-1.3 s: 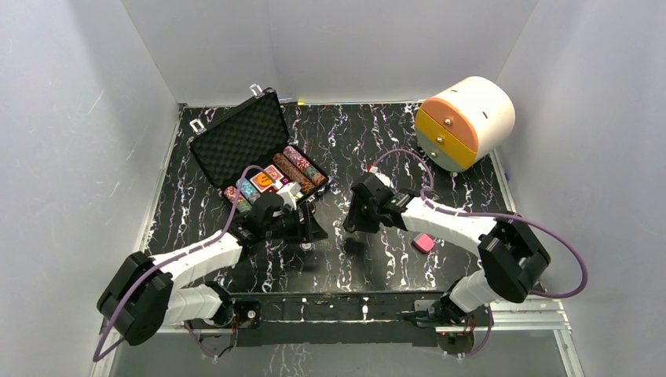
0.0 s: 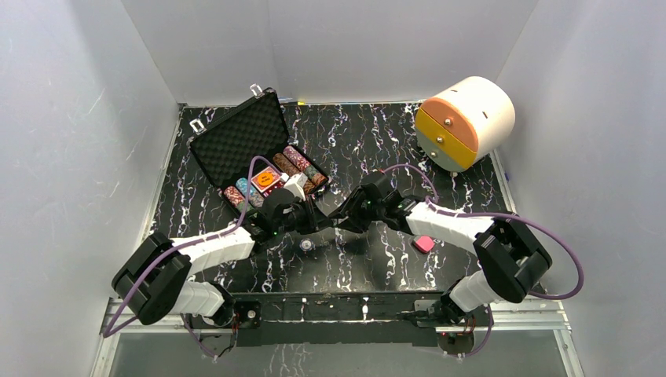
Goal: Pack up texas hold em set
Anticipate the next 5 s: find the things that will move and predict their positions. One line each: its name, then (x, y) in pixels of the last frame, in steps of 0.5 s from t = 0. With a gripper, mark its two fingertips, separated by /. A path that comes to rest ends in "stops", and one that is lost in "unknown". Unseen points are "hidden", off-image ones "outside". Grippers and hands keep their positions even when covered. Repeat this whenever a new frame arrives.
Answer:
robot's left gripper: (332, 221)/(332, 221) (330, 210)/(330, 210) (278, 199)/(278, 199) (257, 210)/(257, 210) (255, 210)/(255, 210) (257, 211)/(257, 211) (257, 213)/(257, 213) (253, 213)/(253, 213) (245, 221)/(245, 221) (247, 212)/(255, 219) (253, 211)/(253, 211)
robot's right gripper: (330, 217)/(338, 226) (330, 204)/(348, 218) (337, 191)/(357, 202) (338, 196)/(358, 206) stops

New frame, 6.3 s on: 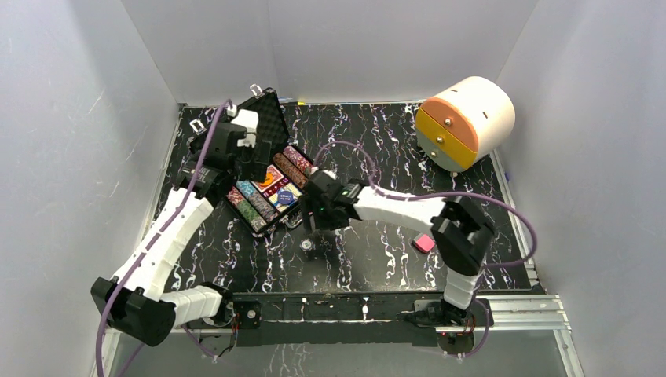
white-centred poker chip: (306, 245) (306, 245) hidden (308, 245) (334, 231) (335, 222) (332, 213) hidden hidden hidden hidden
robot's left gripper: (229, 159)/(260, 166) (229, 147)/(263, 149) (228, 147)/(263, 149) (230, 148)/(264, 150) (271, 196)/(296, 200) (312, 216)/(325, 221) (322, 210)/(329, 212) (327, 207)/(327, 207) (310, 194)/(310, 194) (274, 205)/(274, 205) (273, 208)/(273, 208)
robot's right gripper: (306, 232)/(331, 228) (300, 248)/(322, 238) (300, 246)/(316, 239) (303, 243)/(314, 238) (333, 224)/(346, 224) (332, 207)/(342, 213) (327, 204)/(335, 211) (325, 203)/(334, 211) (334, 181)/(353, 194) (339, 190)/(357, 202) (339, 190)/(357, 202)

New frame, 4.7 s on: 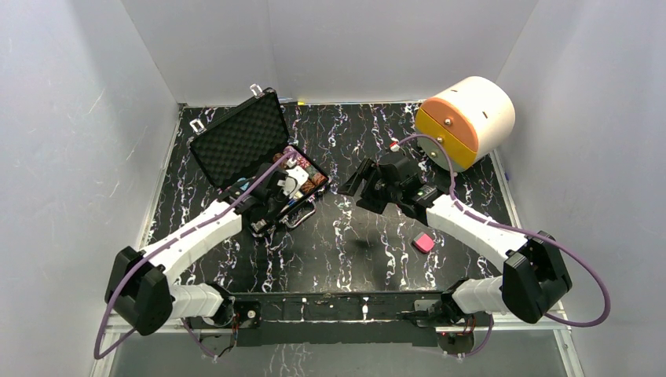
robot's left gripper: (273, 206)/(273, 206) (273, 208)/(273, 208) (273, 206)/(276, 209) (275, 208)/(276, 208) (277, 212)/(277, 212) (273, 209)/(273, 209) (268, 192)/(278, 199) (242, 150)/(273, 157) (220, 92)/(255, 97) (213, 105)/(243, 108) (245, 130)/(262, 131)
robot's right gripper: (339, 190)/(357, 202) (339, 190)/(357, 202) (339, 190)/(357, 202) (338, 192)/(356, 204) (338, 192)/(356, 204) (338, 192)/(356, 204) (340, 194)/(359, 205) (380, 183)/(404, 192) (409, 193)/(438, 202) (406, 191)/(435, 199) (396, 190)/(424, 198)

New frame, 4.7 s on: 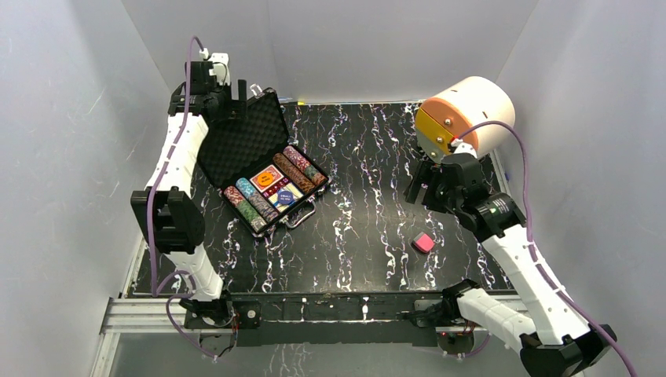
black poker case: (259, 165) (268, 175) (274, 187) stops
robot's left gripper: (214, 106)/(244, 108) (247, 132)/(263, 132) (270, 146)/(284, 149) (273, 183)/(278, 182) (270, 192)/(272, 192) (271, 192)/(272, 192) (272, 192)/(273, 191) (254, 196)/(266, 193) (247, 212)/(257, 208) (251, 214)/(253, 213) (253, 213)/(254, 213)
robot's right gripper: (405, 191)/(434, 199) (395, 190)/(423, 198) (377, 190)/(401, 199) (340, 191)/(352, 194) (325, 180)/(330, 181) (329, 187)/(329, 187) (325, 195)/(325, 195) (310, 189)/(320, 190) (276, 217)/(284, 217) (274, 228)/(278, 227) (277, 231)/(278, 231)

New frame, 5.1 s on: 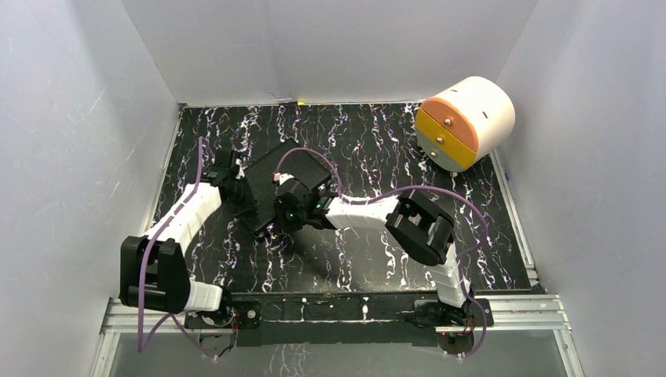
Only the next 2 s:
robot's left gripper: (257, 212)/(259, 211) (258, 203)/(260, 202) (248, 204)/(259, 200) (201, 173)/(234, 165) (171, 172)/(209, 164)
robot's right gripper: (276, 230)/(277, 230) (272, 226)/(276, 225) (275, 218)/(286, 213) (341, 192)/(375, 186) (437, 158)/(473, 164)

